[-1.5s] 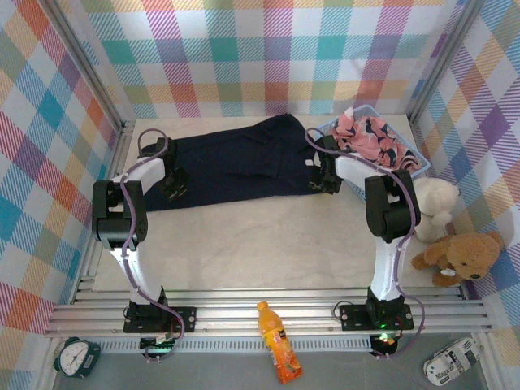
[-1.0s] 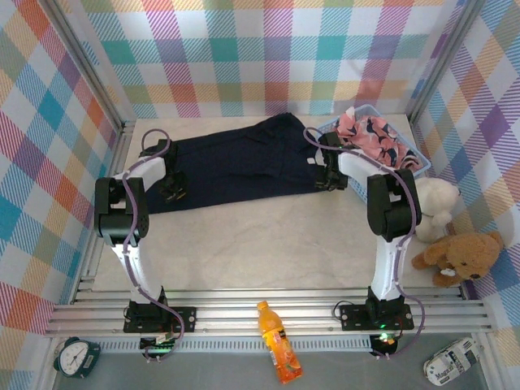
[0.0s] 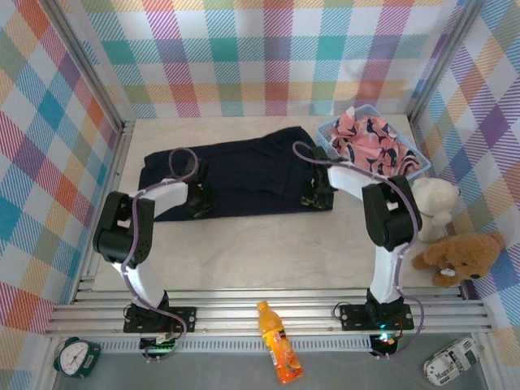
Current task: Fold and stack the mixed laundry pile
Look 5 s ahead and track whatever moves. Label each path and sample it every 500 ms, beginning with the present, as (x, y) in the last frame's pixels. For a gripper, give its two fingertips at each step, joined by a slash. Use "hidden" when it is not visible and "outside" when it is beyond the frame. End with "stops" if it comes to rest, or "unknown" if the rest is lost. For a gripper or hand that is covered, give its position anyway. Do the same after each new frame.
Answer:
navy blue t-shirt: (239, 177) (245, 190) (251, 202) (257, 214) stops
robot's left gripper: (209, 207)/(210, 207) (199, 244)/(201, 242) (214, 225)/(215, 224) (211, 230)/(211, 230) (211, 231)/(211, 230) (227, 222)/(235, 221) (306, 220)/(313, 223) (303, 225)/(309, 229) (299, 230)/(305, 234) (300, 227)/(300, 227) (289, 208)/(289, 208)
robot's right gripper: (308, 203)/(316, 205) (329, 245)/(343, 249) (306, 222)/(319, 228) (298, 225)/(312, 233) (281, 187)/(294, 196) (300, 195)/(314, 202) (339, 229)/(352, 237) (340, 238)/(353, 246) (340, 238)/(352, 246) (340, 240)/(352, 248) (343, 241)/(356, 249)

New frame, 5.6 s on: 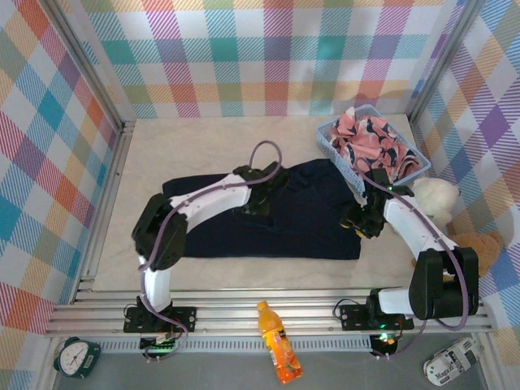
navy blue t-shirt: (256, 214) (256, 214) (256, 218) (256, 219) (256, 219) (257, 216) (258, 217) (259, 218) (259, 219) (258, 223) (253, 241)
robot's left gripper: (245, 206)/(257, 208) (225, 239)/(233, 238) (208, 228)/(231, 223) (200, 197)/(220, 189) (200, 204)/(220, 197) (200, 204)/(221, 197) (199, 195)/(221, 188) (160, 189)/(178, 176) (179, 192)/(190, 183) (194, 213)/(200, 209) (178, 224)/(190, 214)
robot's right gripper: (345, 225)/(357, 232) (325, 237)/(333, 241) (316, 214)/(335, 224) (303, 177)/(315, 183) (298, 182)/(299, 183) (289, 127)/(298, 134) (295, 180)/(306, 185) (305, 224)/(317, 227) (292, 176)/(306, 181) (293, 194)/(303, 197) (285, 192)/(301, 197)

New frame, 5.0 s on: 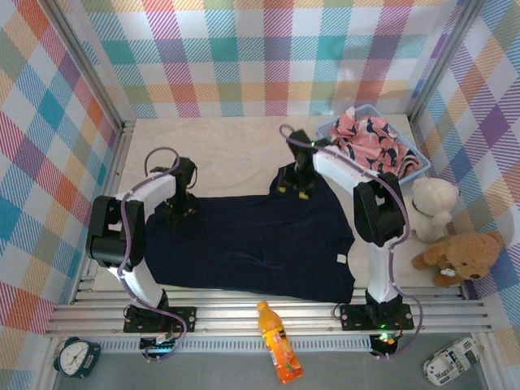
robot's left gripper: (178, 223)/(191, 212) (179, 192)/(196, 176) (177, 197)/(195, 181) (173, 198)/(191, 182) (173, 201)/(191, 184) (173, 203)/(190, 186) (164, 203)/(176, 190) (157, 224)/(166, 214) (157, 221)/(166, 210) (156, 223)/(166, 212) (160, 213)/(161, 213)
robot's right gripper: (285, 190)/(301, 195) (303, 159)/(315, 164) (302, 156)/(314, 160) (302, 159)/(314, 160) (298, 155)/(311, 156) (294, 163)/(305, 163) (303, 160)/(303, 160) (302, 157)/(302, 157) (303, 162)/(303, 162) stops

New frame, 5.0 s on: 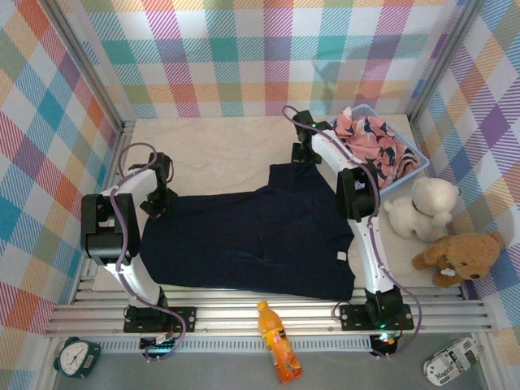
navy blue t-shirt: (253, 238) (252, 227) (249, 235) (246, 241) (246, 242) (246, 242) (245, 243) (246, 243) (247, 242) (248, 241) (247, 222)
robot's left gripper: (160, 213)/(161, 213) (159, 179)/(159, 179) (156, 184)/(156, 184) (142, 216)/(150, 206) (162, 202)/(171, 189) (173, 211)/(181, 199) (166, 206)/(180, 190) (185, 198)/(192, 191) (182, 208)/(187, 203) (183, 204)/(196, 194) (192, 203)/(203, 192)
robot's right gripper: (303, 163)/(304, 163) (305, 146)/(305, 146) (318, 155)/(318, 155) (332, 227)/(349, 233) (322, 198)/(334, 205) (324, 198)/(325, 198) (337, 222)/(347, 228) (333, 210)/(337, 213) (343, 214)/(345, 217) (310, 209)/(320, 212) (291, 194)/(302, 197)

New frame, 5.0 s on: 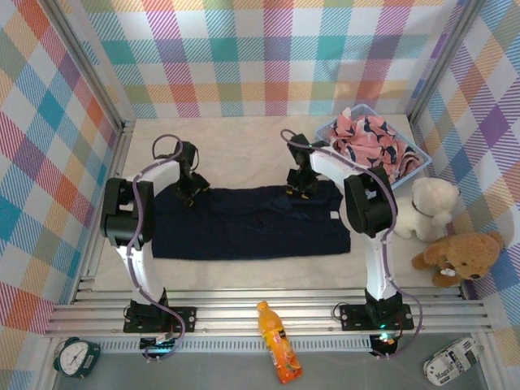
navy blue t-shirt: (247, 222) (238, 197) stops
robot's left gripper: (192, 202)/(203, 191) (187, 173)/(202, 160) (249, 181)/(263, 168) (267, 186)/(276, 173) (270, 187)/(278, 176) (277, 188)/(282, 180) (280, 178)/(280, 178) (279, 175)/(279, 175) (277, 177)/(277, 176) (273, 175)/(273, 174) (270, 186)/(270, 186)
robot's right gripper: (291, 193)/(301, 197) (296, 167)/(312, 173) (313, 201)/(330, 207) (318, 203)/(334, 209) (318, 203)/(334, 209) (317, 205)/(334, 211) (317, 204)/(332, 210) (308, 192)/(320, 202) (307, 196)/(312, 202) (319, 193)/(319, 193) (308, 197)/(316, 209)

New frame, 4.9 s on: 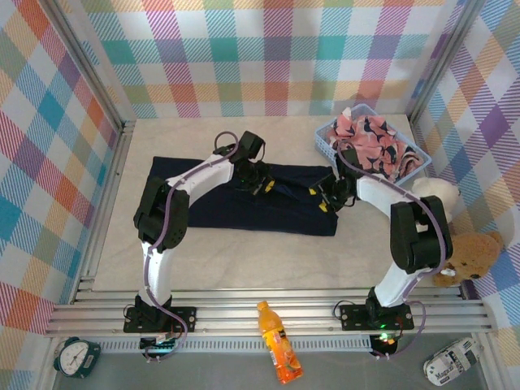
navy blue t-shirt: (238, 197) (238, 197) (238, 197) (239, 197) (242, 200) (242, 201) (233, 201) (235, 212) (236, 214) (246, 212) (249, 211)
robot's left gripper: (270, 186)/(270, 185) (270, 183)/(270, 182) (270, 181)/(270, 181) (271, 188)/(271, 188) (251, 213)/(264, 200) (233, 181)/(243, 173) (209, 212)/(219, 205) (234, 182)/(246, 170) (221, 204)/(221, 204) (243, 215)/(243, 215) (242, 161)/(249, 154)
robot's right gripper: (312, 193)/(320, 204) (298, 192)/(305, 205) (303, 193)/(303, 194) (314, 193)/(314, 194) (308, 213)/(317, 224) (302, 192)/(310, 199) (277, 169)/(285, 175) (269, 159)/(278, 166) (289, 174)/(299, 180) (269, 149)/(277, 155) (278, 145)/(287, 152)

